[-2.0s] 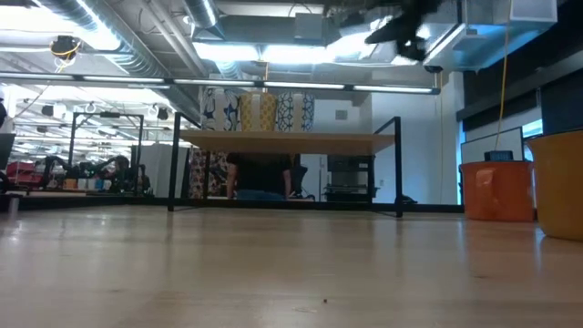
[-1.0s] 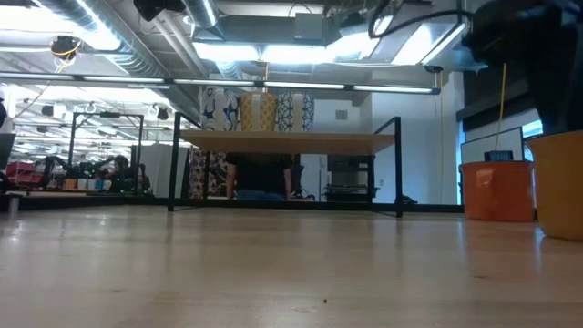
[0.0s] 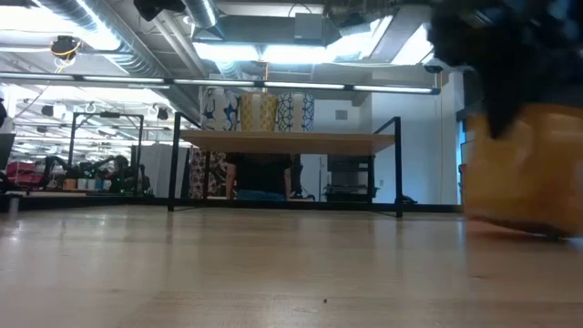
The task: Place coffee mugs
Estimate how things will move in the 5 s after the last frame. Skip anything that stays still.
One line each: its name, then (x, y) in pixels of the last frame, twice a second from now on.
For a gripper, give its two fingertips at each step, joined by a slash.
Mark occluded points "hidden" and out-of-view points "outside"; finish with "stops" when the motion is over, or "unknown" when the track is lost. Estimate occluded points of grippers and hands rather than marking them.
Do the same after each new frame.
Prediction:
mustard yellow mug: (527, 169) (445, 175) (363, 180) (331, 182) (331, 182) (331, 182) (337, 182) (340, 182) (351, 183) stops
robot's left gripper: (183, 8)/outside (181, 10)/outside (177, 14)/(172, 3) (183, 25)/(180, 12) (212, 47)/(215, 30) (264, 90)/(280, 81) (287, 160)/(307, 154) (305, 148)/(326, 139) (306, 177)/(326, 171) (315, 167)/(335, 161) (319, 184)/(329, 182)
robot's right gripper: (487, 139)/(488, 139) (342, 138)/(342, 138) (299, 149)/(309, 153) (281, 111)/(302, 125) outside/(377, 17) (440, 28)/(431, 52) (447, 32)/(434, 55) (454, 35)/(440, 58) stops

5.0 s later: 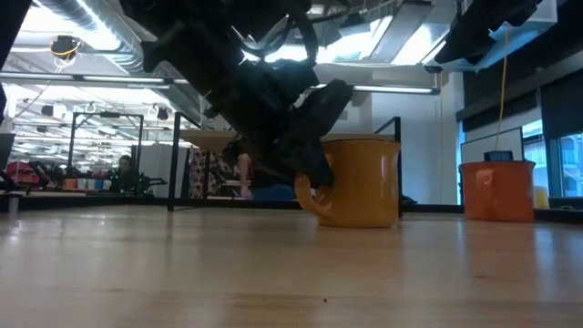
mustard yellow mug: (353, 183) (313, 85) (248, 84) (202, 85) (205, 93) (206, 100) stops
robot's left gripper: (319, 184)/(329, 182) (291, 86)/(299, 81) (196, 66)/(204, 63) (186, 78)/(194, 77) (187, 91)/(195, 90) (186, 97)/(195, 97) (186, 98)/(195, 97) (185, 98)/(195, 98) (181, 100)/(198, 100) (177, 83)/(193, 81) (181, 77)/(196, 75)
robot's right gripper: (453, 36)/(440, 59) (448, 40)/(436, 61) (445, 42)/(434, 62) stops

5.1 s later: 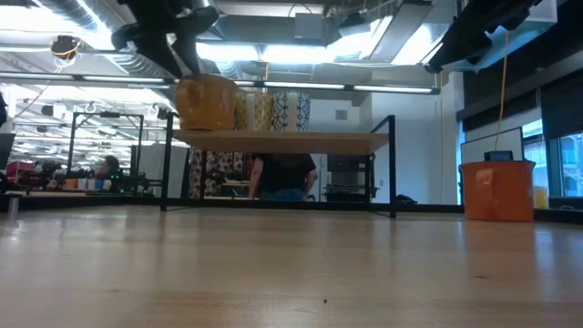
orange mug: (497, 191) (497, 191) (497, 191) (497, 191) (497, 191) (498, 190) (504, 184) (472, 158) (431, 149) (374, 171) (350, 180)
robot's left gripper: (184, 77)/(198, 75) (189, 69)/(203, 64) (175, 30)/(179, 17) (146, 66)/(142, 51) (142, 79)/(138, 65) (144, 80)/(142, 66) stops
robot's right gripper: (443, 44)/(433, 63) (443, 43)/(433, 63) (424, 22)/(421, 43) (462, 102)/(475, 110) (470, 156)/(484, 156) (471, 181)/(483, 182) (482, 171)/(482, 171) (473, 120)/(473, 120) (417, 119)/(417, 119) (353, 147)/(352, 148) (362, 108)/(364, 121)

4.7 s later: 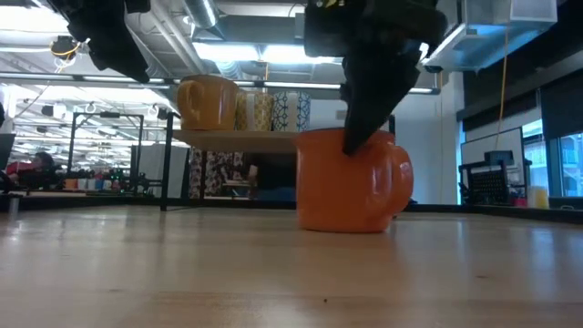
orange mug: (351, 180) (350, 180) (350, 180) (350, 180) (348, 180) (312, 128) (280, 85) (265, 89) (261, 99) stops
robot's left gripper: (147, 80)/(145, 69) (147, 81)/(145, 69) (147, 81)/(145, 69) (146, 81)/(144, 70) (147, 81)/(144, 70) (133, 62)/(128, 50) (126, 25)/(116, 12) (123, 20)/(113, 7) (125, 20)/(115, 7) stops
robot's right gripper: (346, 154)/(345, 156) (410, 83)/(418, 97) (387, 72)/(409, 92) (380, 148)/(404, 158) (373, 194)/(385, 196) (347, 153)/(356, 155) (278, 66)/(286, 69) (269, 84)/(276, 86) (263, 100)/(270, 102) (266, 104)/(272, 106) (265, 105)/(271, 107)

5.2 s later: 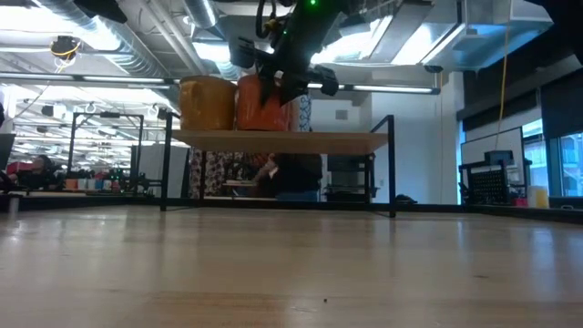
robot's right gripper: (261, 103)/(271, 106) (250, 98)/(264, 104) (251, 96)/(265, 102) (250, 94)/(264, 99) (246, 89)/(268, 97) (249, 76)/(277, 87) (242, 27)/(270, 46) outside outside outside outside

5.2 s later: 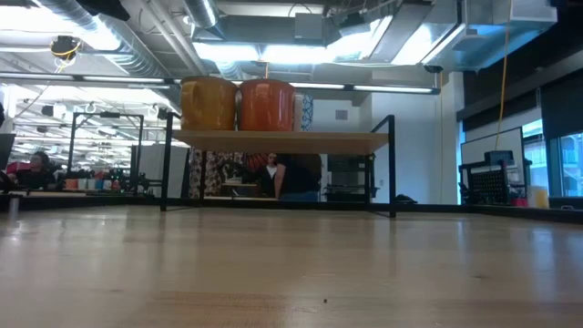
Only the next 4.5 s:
tall pale yellow mug: hidden hidden hidden (338, 87) (331, 92) (324, 98) (320, 100) stops
robot's left gripper: (129, 19)/(120, 6) (130, 18)/(120, 7) (133, 20)/(124, 11) (138, 25)/(136, 18) (138, 26)/(137, 17) (138, 26)/(137, 17) (138, 26)/(137, 17) (137, 26)/(137, 17) (145, 6)/outside outside
robot's right gripper: outside (341, 8)/(342, 9) (307, 30)/(308, 30) (332, 70)/(332, 70) (324, 82)/(324, 82) (313, 86)/(315, 89) (295, 80)/(301, 85) (291, 75)/(298, 80) outside/(286, 4) outside

